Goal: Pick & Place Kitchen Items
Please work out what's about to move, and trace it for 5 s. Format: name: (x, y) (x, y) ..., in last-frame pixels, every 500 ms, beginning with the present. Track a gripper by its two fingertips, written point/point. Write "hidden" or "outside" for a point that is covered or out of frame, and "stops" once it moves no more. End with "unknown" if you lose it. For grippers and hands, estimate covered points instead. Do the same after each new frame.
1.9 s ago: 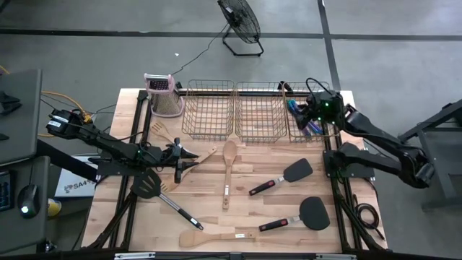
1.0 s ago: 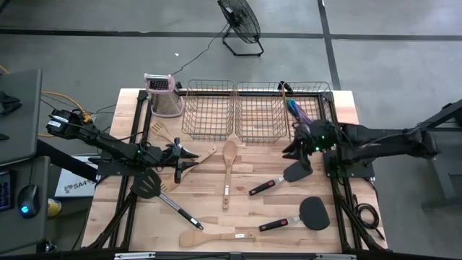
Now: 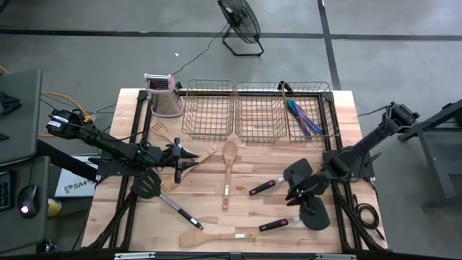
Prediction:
wide black spatula: (297, 217) (297, 217) (297, 217) (297, 217) (297, 217) (297, 218) (297, 218) (296, 216) (290, 209) (281, 199) (270, 167)
robot's right gripper: (287, 205)/(286, 200) (293, 224)/(291, 219) (294, 231)/(290, 222) (295, 229)/(290, 217) (292, 225)/(287, 215) (290, 220)/(288, 215) (290, 218)/(288, 215) (289, 219)/(288, 217) (288, 219)/(287, 217) (275, 205)/(274, 202) (263, 164)/(265, 161)

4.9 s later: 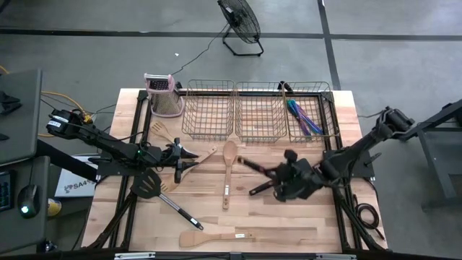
wide black spatula: (271, 176) (266, 134) (269, 103) (263, 103) (258, 103) (258, 107) (259, 110) (260, 111) (259, 113) (258, 116) (258, 116)
robot's right gripper: (265, 174)/(265, 171) (260, 129)/(262, 127) (265, 99)/(267, 97) (260, 92)/(262, 91) (250, 99)/(252, 98) (252, 103)/(254, 101) (253, 108)/(255, 106) (253, 107)/(255, 105) (251, 110)/(253, 109) (251, 113)/(253, 111) (248, 110)/(255, 106)

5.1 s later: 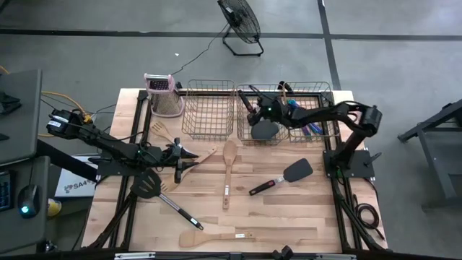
narrow black spatula: (283, 177) (283, 177) (283, 177) (283, 177) (283, 177) (283, 177) (283, 177) (281, 176) (272, 168) (263, 143) (261, 115)
robot's right gripper: (248, 108)/(256, 104) (250, 107)/(257, 101) (250, 125)/(252, 117) (258, 160)/(256, 151) (279, 180)/(274, 169) (280, 184)/(276, 174) (277, 186)/(273, 176) (276, 184)/(275, 180) (268, 180)/(267, 178) (253, 137)/(254, 135) (254, 108)/(256, 106)

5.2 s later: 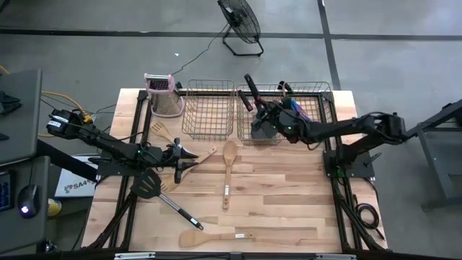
robot's right gripper: (255, 102)/(257, 100) (256, 99)/(258, 98) (255, 101)/(257, 100) (255, 103)/(257, 102) (254, 106)/(255, 105) (256, 107)/(258, 106) (255, 110)/(258, 108) (254, 108)/(260, 104) (250, 112)/(254, 107) (255, 133)/(257, 126) (266, 149)/(266, 141)

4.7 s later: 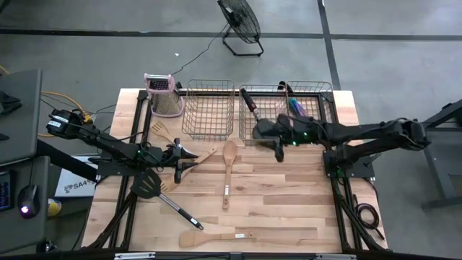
robot's left gripper: (198, 158)/(199, 164) (198, 158)/(199, 164) (198, 158)/(199, 164) (199, 160)/(199, 165) (194, 168)/(194, 174) (185, 182)/(183, 188) (175, 196)/(173, 202) (168, 201)/(165, 207) (172, 195)/(167, 205) (173, 198)/(169, 204) (173, 201)/(171, 203)
robot's right gripper: (258, 142)/(260, 135) (268, 148)/(269, 141) stops

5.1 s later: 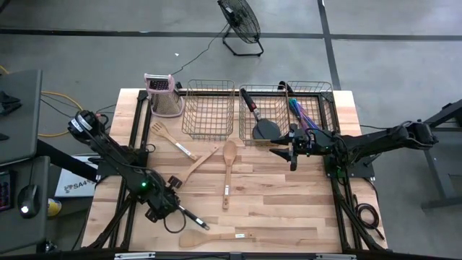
black slotted turner: (170, 200) (180, 210) (199, 190) (208, 166) (208, 161) (207, 165) (207, 167) (209, 166) (213, 162) (218, 158) (219, 158)
robot's left gripper: (176, 202)/(174, 205) (184, 211)/(183, 214) (202, 190)/(201, 193) (210, 166)/(210, 169) (210, 162)/(210, 165) (211, 165)/(211, 169) (211, 166)/(211, 170) (213, 166)/(213, 170) (225, 159)/(225, 163) stops

